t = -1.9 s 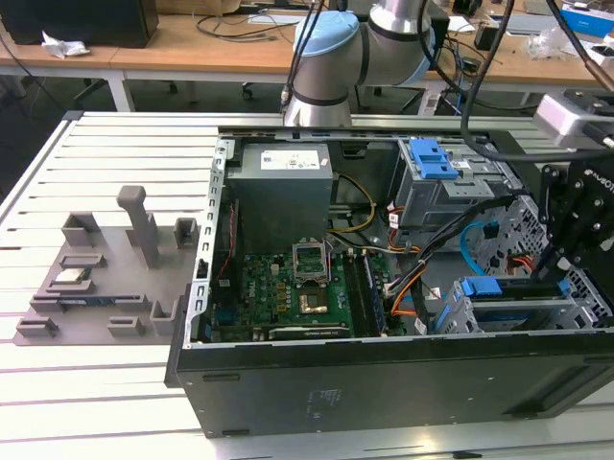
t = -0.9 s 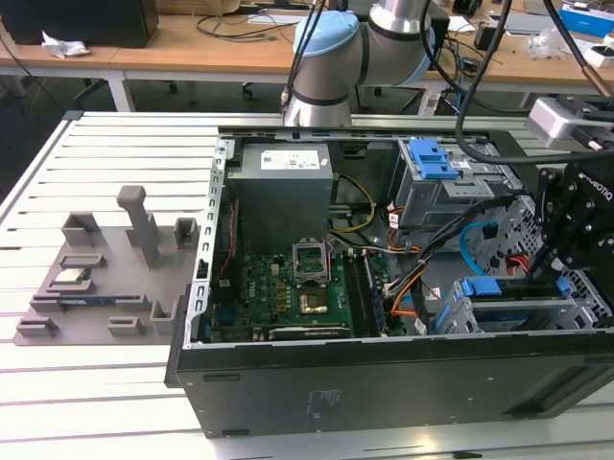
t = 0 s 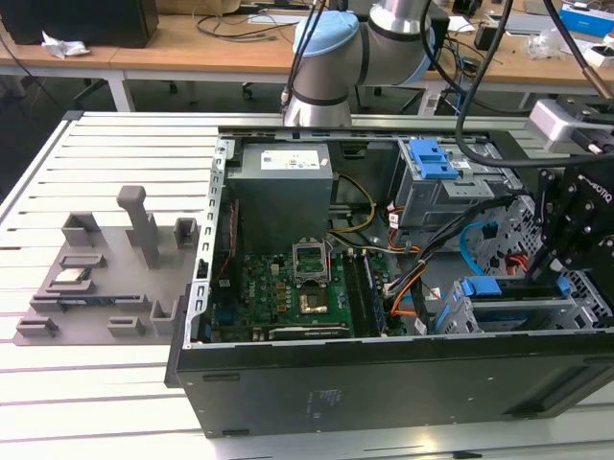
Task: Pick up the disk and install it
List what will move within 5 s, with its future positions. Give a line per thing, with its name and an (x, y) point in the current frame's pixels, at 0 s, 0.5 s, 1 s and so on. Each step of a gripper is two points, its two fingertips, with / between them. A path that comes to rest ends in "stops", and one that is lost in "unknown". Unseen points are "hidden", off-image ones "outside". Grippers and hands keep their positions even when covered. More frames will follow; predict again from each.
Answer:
gripper: (540, 268)/(543, 273) (538, 272)/(541, 277) (537, 272)/(540, 277) (536, 269)/(543, 279) (544, 259)/(550, 269) (549, 251)/(555, 260) (553, 251)/(554, 252) (554, 251)/(554, 251) (554, 251)/(554, 251) (551, 250)/(552, 250) (535, 249)/(535, 250)

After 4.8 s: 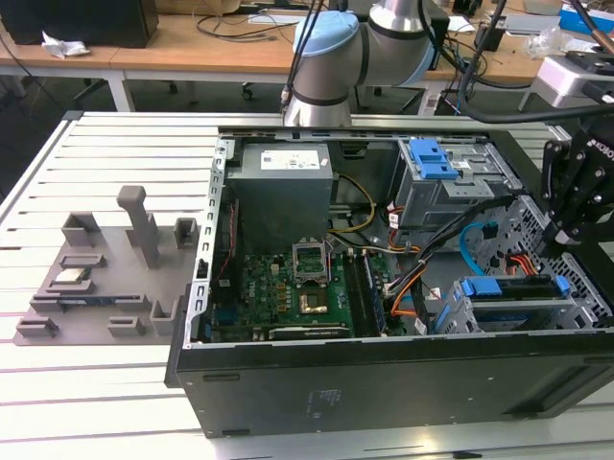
gripper: (542, 249)/(542, 249) (533, 249)/(533, 250) (532, 249)/(533, 250) (527, 241)/(539, 259) (519, 227)/(533, 248) (513, 220)/(527, 240) (512, 210)/(526, 230) (496, 211)/(509, 231) (489, 218)/(503, 238) (485, 224)/(499, 244) (485, 225)/(498, 244)

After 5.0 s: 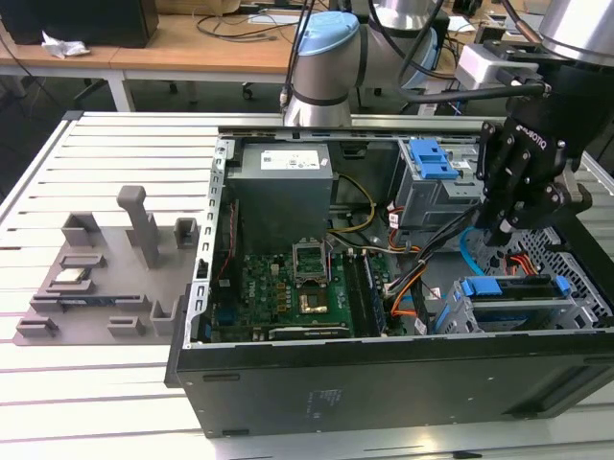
blue SATA data cable: (475, 247) (476, 247) (478, 250) (481, 255) (488, 258) (493, 259) (497, 260) stops
gripper: (485, 225)/(498, 244) (490, 233)/(492, 237) (491, 236)/(494, 240) (499, 252)/(502, 256) (512, 257)/(515, 261) (517, 262)/(520, 267) (524, 266)/(527, 270) stops

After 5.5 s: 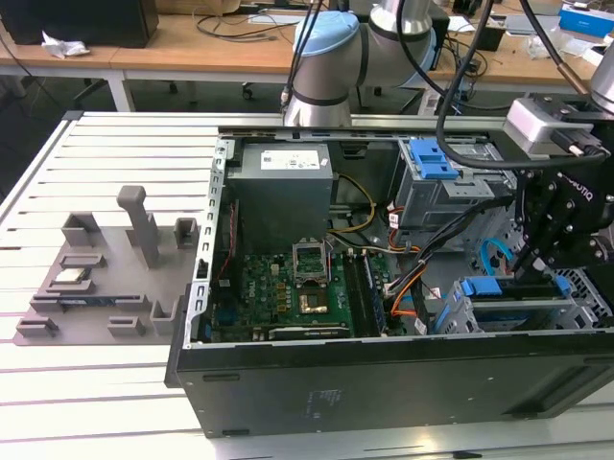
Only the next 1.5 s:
gripper: (523, 268)/(526, 272) (521, 273)/(524, 277) (520, 269)/(527, 278) (529, 255)/(535, 263)

